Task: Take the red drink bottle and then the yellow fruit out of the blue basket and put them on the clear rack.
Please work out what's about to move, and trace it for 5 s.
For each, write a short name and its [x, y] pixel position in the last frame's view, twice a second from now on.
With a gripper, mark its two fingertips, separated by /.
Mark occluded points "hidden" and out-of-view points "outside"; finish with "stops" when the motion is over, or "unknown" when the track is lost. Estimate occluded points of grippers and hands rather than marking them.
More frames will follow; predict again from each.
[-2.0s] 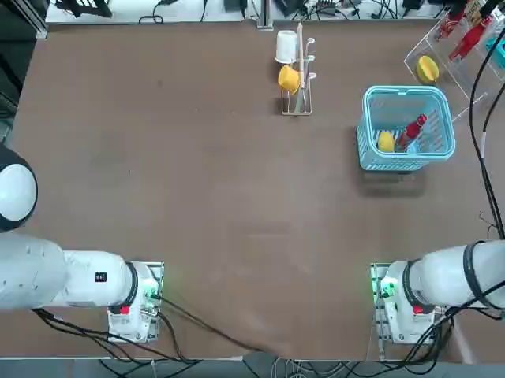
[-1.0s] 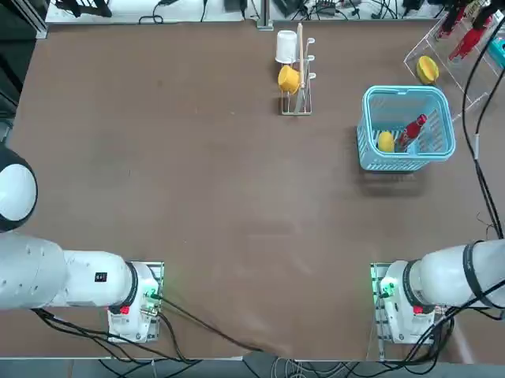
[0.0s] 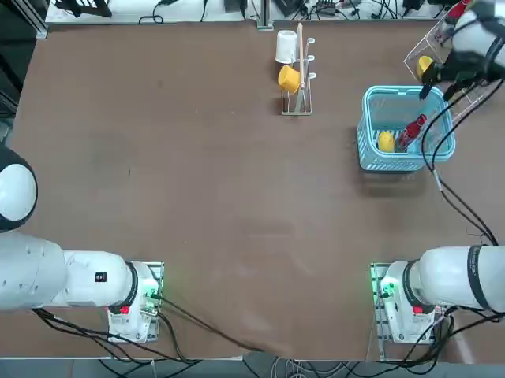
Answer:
red drink bottle: [410, 133] [410, 133] [410, 133] [410, 133] [410, 133] [410, 133] [423, 117] [439, 95] [456, 72] [480, 48] [488, 53]
right gripper: [421, 98]/[446, 99] [416, 110]/[438, 112] [412, 118]/[433, 120] [412, 120]/[431, 121] [412, 121]/[429, 122] [414, 122]/[426, 122] [429, 103]/[441, 102] [448, 77]/[462, 76] [467, 51]/[483, 49] [491, 24]/[503, 24] [500, 29]/[503, 29]

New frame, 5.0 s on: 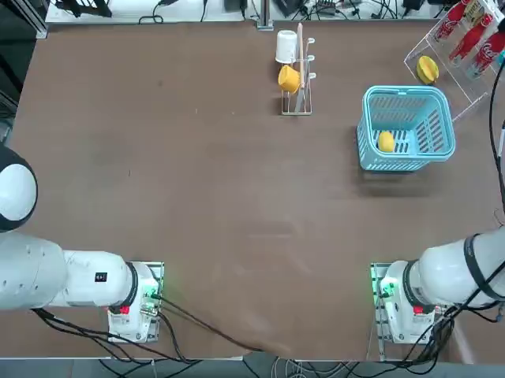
red drink bottle: [488, 53] [493, 57] [495, 62] [488, 69] stops
right gripper: [500, 29]/[503, 29] [503, 35]/[503, 35] [503, 43]/[503, 43] [496, 54]/[503, 54] [496, 54]/[503, 54] [498, 51]/[503, 51] [497, 52]/[503, 52] [495, 53]/[503, 54] [495, 51]/[503, 54] [492, 40]/[503, 43] [476, 36]/[496, 36]

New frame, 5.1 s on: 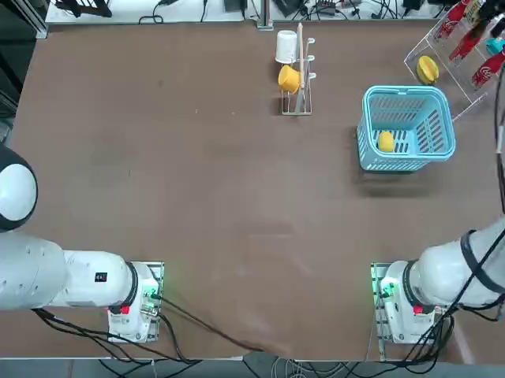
yellow lemon-like fruit: [386, 142] [386, 142] [386, 142] [386, 142] [386, 142] [386, 142] [386, 142] [386, 142] [389, 138] [400, 123] [411, 108]
right gripper: [472, 35]/[494, 35] [435, 68]/[458, 68] [404, 99]/[426, 99] [390, 121]/[410, 121] [382, 137]/[401, 138] [380, 140]/[398, 141] [379, 142]/[396, 143] [378, 144]/[395, 145] [381, 142]/[398, 142] [391, 126]/[410, 125] [400, 110]/[422, 109]

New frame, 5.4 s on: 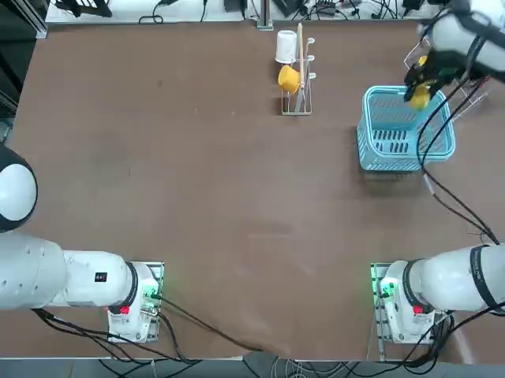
yellow lemon-like fruit: [419, 96] [443, 75] [454, 70] [450, 81] [450, 90] [452, 94] [453, 97] [454, 98] [453, 99] [450, 100] [449, 100]
right gripper: [407, 98]/[431, 96] [430, 82]/[454, 72] [440, 77]/[463, 65] [439, 85]/[459, 76] [440, 93]/[459, 85] [442, 96]/[460, 88] [443, 99]/[461, 91] [444, 101]/[463, 93] [443, 100]/[463, 91] [441, 95]/[464, 86] [446, 84]/[469, 72]

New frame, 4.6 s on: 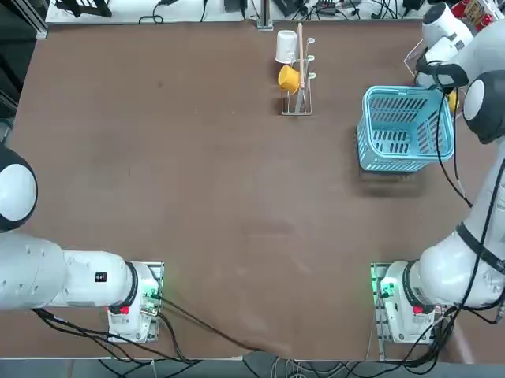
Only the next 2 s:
right gripper: [441, 94]/[464, 84] [448, 80]/[471, 67] [455, 67]/[477, 51] [461, 39]/[488, 25] [458, 14]/[486, 9]

